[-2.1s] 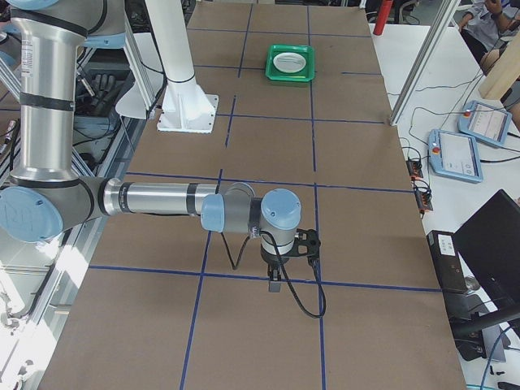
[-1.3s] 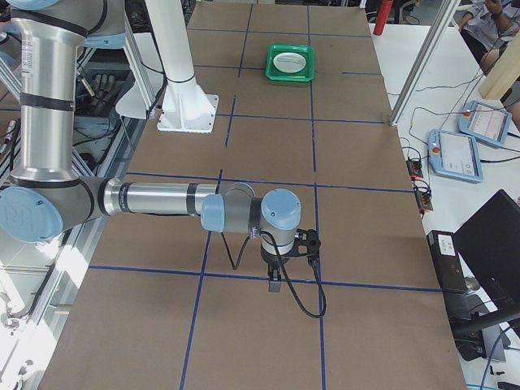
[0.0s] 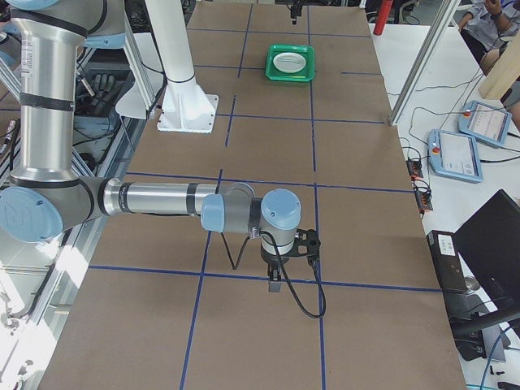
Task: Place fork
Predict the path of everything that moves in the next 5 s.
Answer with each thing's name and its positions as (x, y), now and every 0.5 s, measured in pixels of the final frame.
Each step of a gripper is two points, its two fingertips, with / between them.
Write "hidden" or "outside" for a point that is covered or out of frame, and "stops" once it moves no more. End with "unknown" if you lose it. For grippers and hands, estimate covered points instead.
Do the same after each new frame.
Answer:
robot's left gripper: (297, 25)/(293, 32) (294, 46)/(291, 54) (293, 55)/(291, 63) (292, 58)/(289, 64) (292, 58)/(289, 64) (291, 58)/(289, 65) (290, 60)/(288, 66) (288, 62)/(286, 68) (287, 64)/(286, 67) (286, 59)/(285, 60) (284, 50)/(284, 52)

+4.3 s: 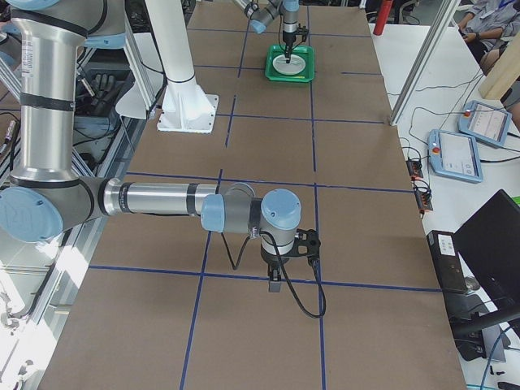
small pale plastic fork: (288, 62) (286, 56) (285, 51) stops
robot's left gripper: (287, 63)/(287, 65) (286, 52)/(285, 53) (283, 51)/(283, 53) (283, 54)/(283, 55) (284, 54)/(284, 56) (291, 38)/(291, 45) (300, 22)/(298, 30) outside/(300, 6) outside outside outside/(285, 1)

